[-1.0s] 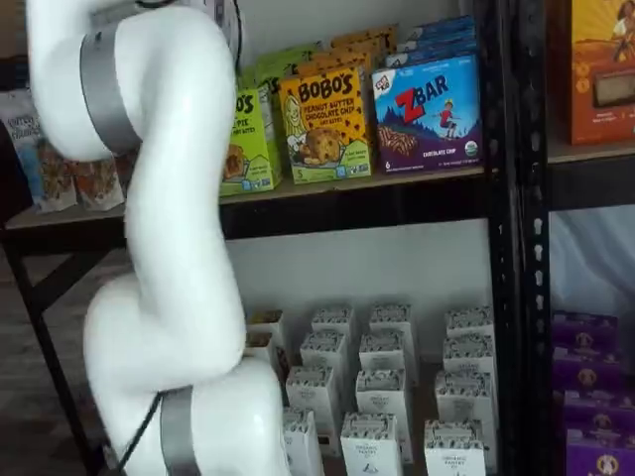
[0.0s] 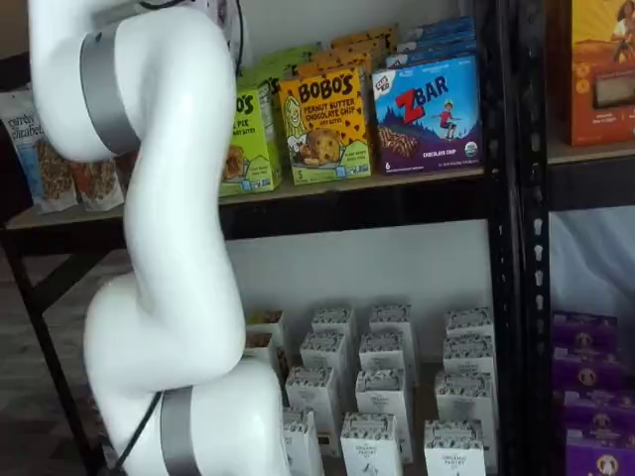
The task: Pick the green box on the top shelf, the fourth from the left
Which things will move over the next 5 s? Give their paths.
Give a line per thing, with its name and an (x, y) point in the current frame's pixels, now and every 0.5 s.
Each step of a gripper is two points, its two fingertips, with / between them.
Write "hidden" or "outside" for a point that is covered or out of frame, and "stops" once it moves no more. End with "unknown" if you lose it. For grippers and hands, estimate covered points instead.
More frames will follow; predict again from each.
white gripper with black fingers: (212, 91)/(225, 81) (223, 85)/(236, 76) (232, 80)/(246, 72) (235, 85)/(249, 77) (239, 91)/(253, 82) (241, 101)/(254, 91) (243, 113)/(255, 104) (244, 125)/(255, 114) (244, 129)/(255, 118) stops

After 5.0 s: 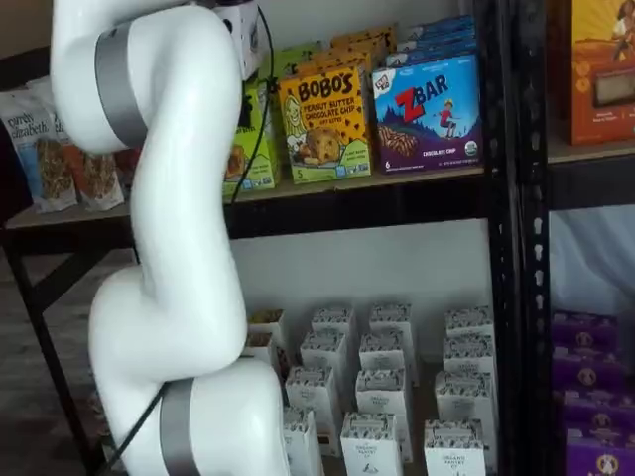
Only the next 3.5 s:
green Bobo's apple pie box: (238, 140) (237, 139) (237, 139) (226, 139) (215, 140) (207, 143) (211, 161) (213, 175)
white gripper with black fingers: (244, 127)/(251, 120) (243, 127)/(250, 120) (243, 126)/(250, 119) (231, 125)/(239, 118) (219, 124)/(227, 116) (210, 127)/(219, 118) (212, 144)/(220, 135) (213, 159)/(221, 149)

